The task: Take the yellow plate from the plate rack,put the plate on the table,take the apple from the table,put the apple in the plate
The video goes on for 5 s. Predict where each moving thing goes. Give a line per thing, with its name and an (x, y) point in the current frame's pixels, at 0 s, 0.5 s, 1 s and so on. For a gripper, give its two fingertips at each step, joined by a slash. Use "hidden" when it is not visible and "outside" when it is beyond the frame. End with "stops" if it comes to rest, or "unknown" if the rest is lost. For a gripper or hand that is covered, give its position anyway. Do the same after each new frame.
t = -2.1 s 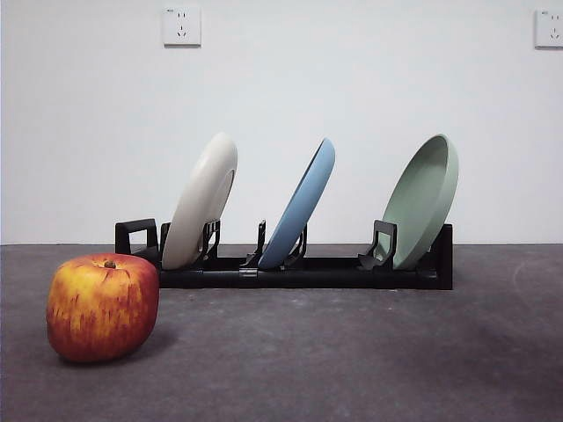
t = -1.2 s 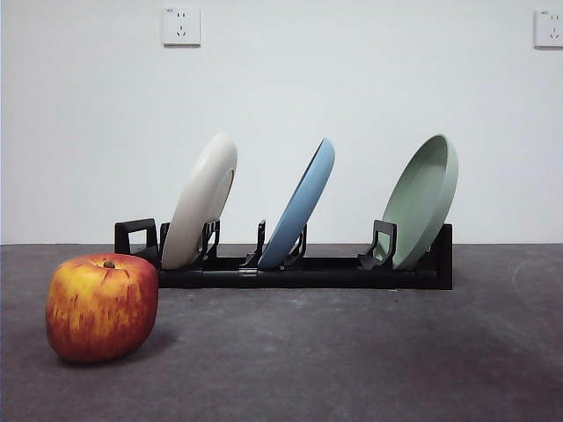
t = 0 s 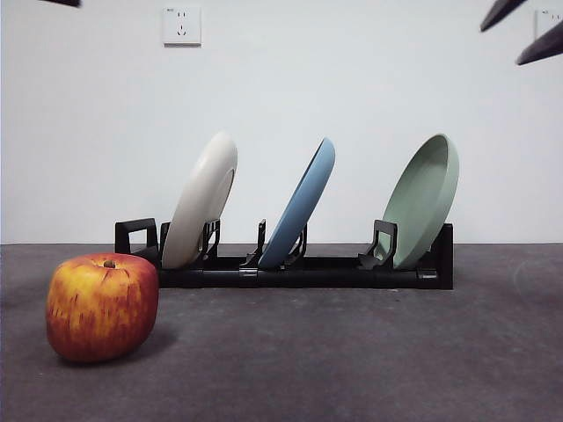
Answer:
pale cream plate: (200, 201) (200, 201) (200, 201) (200, 196) (200, 115) (225, 26) (294, 163) (326, 281) (330, 316) stops
left gripper: (99, 0)/(81, 4) (186, 50)/(164, 77) (225, 131)/(201, 149) (229, 137)/(211, 144) (227, 128)/(219, 127) outside (400, 249)/(391, 241) (406, 288)/(394, 277) (414, 350)/(398, 335) (414, 320)/(358, 286) (341, 11)/(287, 16)
right gripper: (481, 30)/(517, 62) (472, 24)/(516, 66) (473, 24)/(517, 66) (474, 25)/(518, 66) (476, 30)/(522, 69) (477, 29)/(524, 66) (475, 9)/(520, 45) (475, 0)/(519, 35) (475, 0)/(519, 35) (471, 0)/(515, 34) (398, 0)/(450, 7)

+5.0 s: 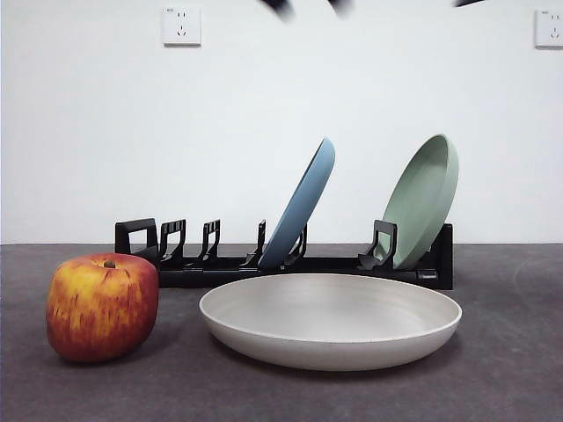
red and yellow apple: (103, 308) (103, 308) (103, 308) (103, 308) (131, 222) (257, 117) (358, 177) (341, 270) (338, 287) (341, 287) (343, 287)
right gripper: (405, 0)/(455, 5) (257, 1)/(330, 55) (117, 112)/(219, 159) (37, 277)/(155, 273) (75, 217)/(174, 214) (210, 106)/(293, 115) (319, 172)/(389, 167) (300, 266)/(371, 259) (296, 285)/(368, 277) (291, 240)/(368, 243) outside

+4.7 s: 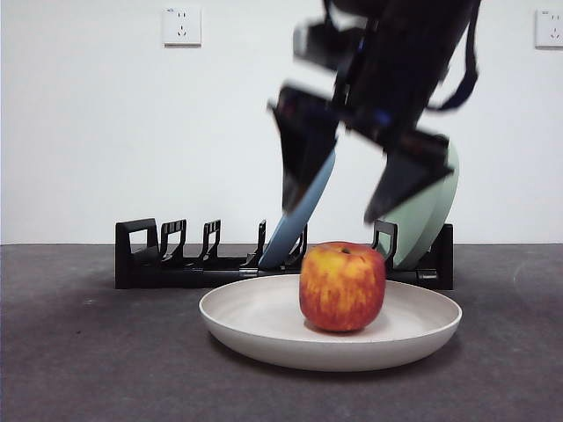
right gripper: (288, 211)/(368, 221) outside outside (491, 61)/(498, 70) (493, 61)/(499, 70) (493, 61)/(499, 70) (493, 61)/(499, 71) (493, 62)/(499, 71) outside outside outside

